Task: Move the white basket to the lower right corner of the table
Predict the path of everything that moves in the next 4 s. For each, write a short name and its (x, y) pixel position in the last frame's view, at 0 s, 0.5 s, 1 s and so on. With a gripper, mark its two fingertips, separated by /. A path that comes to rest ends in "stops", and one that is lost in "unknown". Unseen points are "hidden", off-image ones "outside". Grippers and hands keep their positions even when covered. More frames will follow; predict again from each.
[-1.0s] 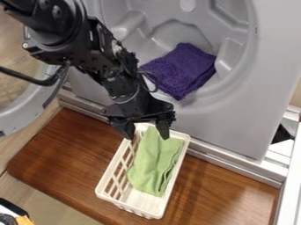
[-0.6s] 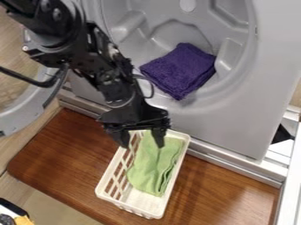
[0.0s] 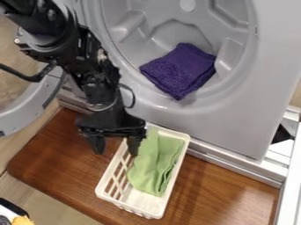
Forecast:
white plastic basket: (143, 171) (144, 170) (145, 166) (148, 169) (143, 162) (178, 170) (202, 178) (209, 183) (216, 187)
green towel: (155, 163) (155, 162) (155, 156) (155, 161) (146, 154) (180, 162) (206, 170) (219, 178) (224, 182)
black robot gripper: (99, 154)/(134, 155) (107, 167)/(136, 169) (118, 165)/(133, 170) (118, 166)/(129, 170) (111, 157)/(122, 161) (145, 163)/(156, 167) (169, 168)/(181, 173) (177, 172)/(195, 177) (170, 176)/(202, 179)

